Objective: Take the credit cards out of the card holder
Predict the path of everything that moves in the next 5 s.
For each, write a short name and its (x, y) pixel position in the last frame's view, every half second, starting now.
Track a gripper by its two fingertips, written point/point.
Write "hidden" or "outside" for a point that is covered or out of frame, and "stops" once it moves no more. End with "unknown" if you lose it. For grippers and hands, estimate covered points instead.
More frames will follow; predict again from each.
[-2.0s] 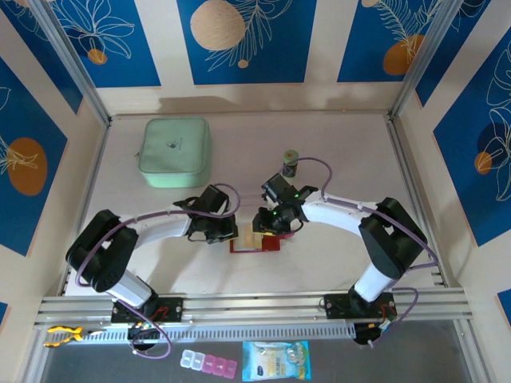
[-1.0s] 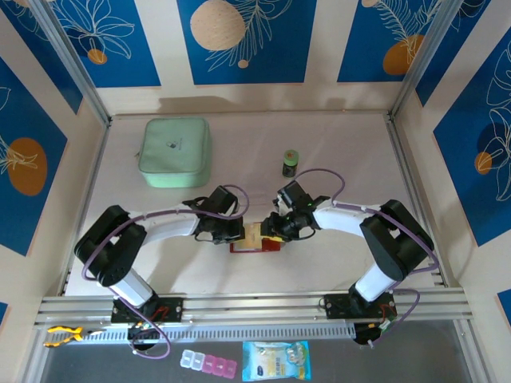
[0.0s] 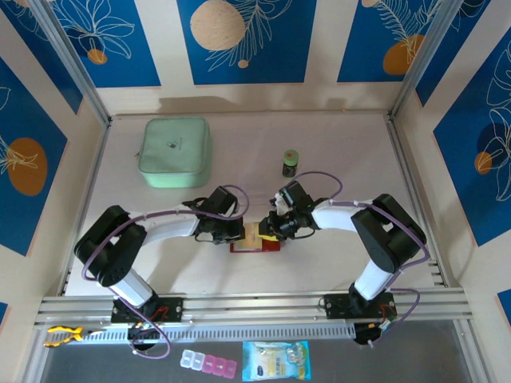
gold credit card: (248, 236) (248, 236) (250, 236) (259, 236) (263, 235) (261, 235) (260, 235) (260, 236) (263, 228) (260, 209) (258, 190)
robot's left gripper: (243, 234)/(243, 234) (243, 234)/(243, 234) (243, 234)/(243, 234) (242, 235)/(242, 235) (237, 233)/(240, 233) (233, 234)/(238, 233) (233, 236)/(239, 235) (234, 237)/(239, 236) (234, 236)/(239, 235) (230, 234)/(235, 233) (217, 226)/(222, 224)
robot's right gripper: (263, 228)/(268, 230) (262, 229)/(265, 230) (264, 228)/(265, 228) (275, 228)/(276, 228) (273, 227)/(273, 227) (271, 227)/(271, 227) (266, 224)/(269, 225) (267, 228)/(269, 228) (271, 219)/(272, 219) (272, 206)/(272, 206) (269, 184)/(269, 184)

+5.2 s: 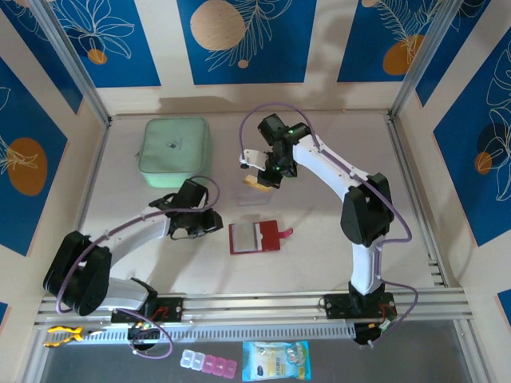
gold credit card: (256, 183) (255, 184) (257, 191) (254, 180) (253, 190) (253, 192) (254, 191) (255, 189) (256, 188) (256, 194) (258, 196)
robot's right gripper: (268, 177)/(268, 177) (266, 180)/(266, 179) (267, 185)/(267, 184) (264, 175)/(264, 174) (264, 187)/(264, 187) (264, 187)/(264, 187) (265, 187)/(265, 187) (267, 186)/(267, 185) (268, 184)/(268, 183) (267, 189)/(267, 188) (270, 188)/(270, 184)

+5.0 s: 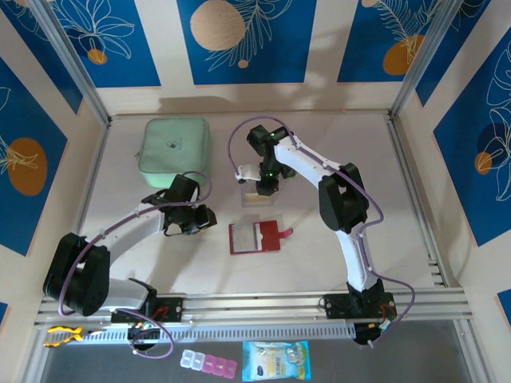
robot's left gripper: (207, 221)/(212, 219) (206, 222)/(212, 220) (207, 223)/(213, 221) (207, 223)/(213, 221) (207, 224)/(213, 221) (207, 224)/(213, 221) (207, 224)/(213, 221) (211, 222)/(216, 220) (229, 228)/(233, 227) (232, 235)/(233, 235) (232, 235)/(232, 235)
robot's right gripper: (270, 189)/(270, 185) (269, 179)/(269, 177) (267, 194)/(267, 193) (266, 193)/(267, 193) (266, 179)/(266, 179) (266, 175)/(266, 175) (265, 178)/(266, 178) (265, 173)/(265, 172) (265, 204)/(266, 203) (262, 217)/(266, 217) (250, 221)/(259, 223)

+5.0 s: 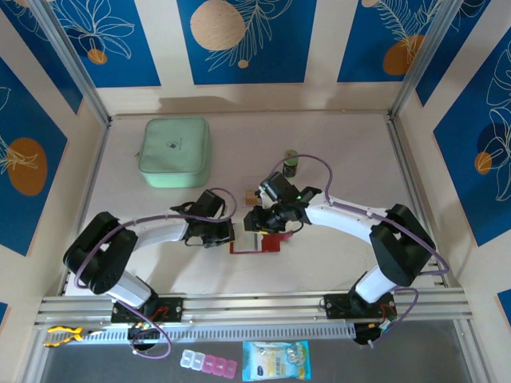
robot's left gripper: (232, 235)/(232, 235) (230, 236)/(231, 236) (230, 236)/(230, 236) (230, 237)/(230, 237) (230, 237)/(230, 237) (227, 233)/(229, 232) (238, 233)/(243, 232) (243, 234)/(247, 233) (249, 227)/(253, 225) (261, 226)/(266, 225) (270, 219)/(276, 217)
robot's right gripper: (250, 221)/(259, 223) (248, 222)/(256, 224) (247, 226)/(254, 228) (250, 230)/(256, 232) (254, 231)/(259, 232) (256, 232)/(261, 233) (258, 232)/(261, 233) (258, 231)/(263, 233) (266, 220)/(273, 222) (291, 216)/(298, 223) (300, 207)/(305, 218)

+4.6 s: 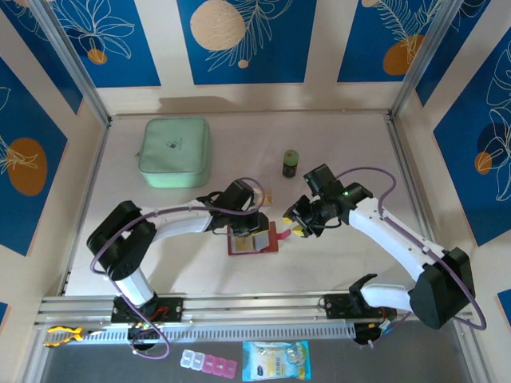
robot's left gripper: (263, 227)/(269, 225) (271, 219)/(276, 217) (272, 224)/(277, 222) (278, 228)/(283, 227) (281, 233)/(287, 232) (266, 217)/(273, 216) (240, 219)/(242, 218) (237, 230)/(237, 230) (232, 237)/(232, 237) stops
robot's right gripper: (293, 214)/(300, 222) (302, 205)/(306, 217) (304, 197)/(308, 209) (312, 195)/(315, 207) (320, 208)/(326, 218) (315, 212)/(322, 220) (288, 209)/(295, 215) (264, 216)/(270, 220) (252, 224)/(257, 226) (251, 229)/(255, 230) (252, 230)/(256, 231)

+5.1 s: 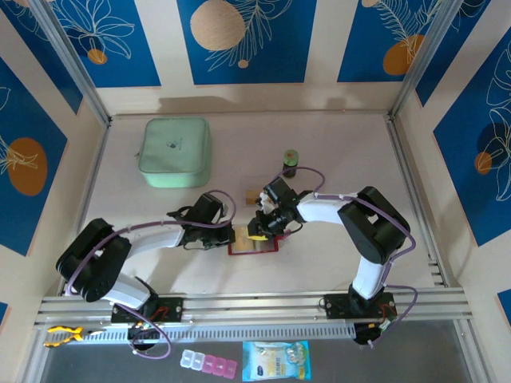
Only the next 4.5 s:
gold credit card: (244, 238) (244, 238) (246, 237) (248, 237) (248, 237) (248, 237) (248, 237) (248, 237) (254, 237) (261, 236)
robot's left gripper: (233, 235)/(233, 235) (233, 235)/(233, 235) (233, 235)/(233, 234) (233, 233)/(233, 233) (240, 228)/(240, 228) stops
robot's right gripper: (252, 230)/(257, 231) (251, 230)/(254, 231) (253, 229)/(257, 230) (254, 227)/(259, 228) (257, 222)/(264, 223) (258, 224)/(264, 226) (257, 228)/(263, 230) (256, 231)/(260, 232) (263, 228)/(265, 229) (271, 229)/(273, 229)

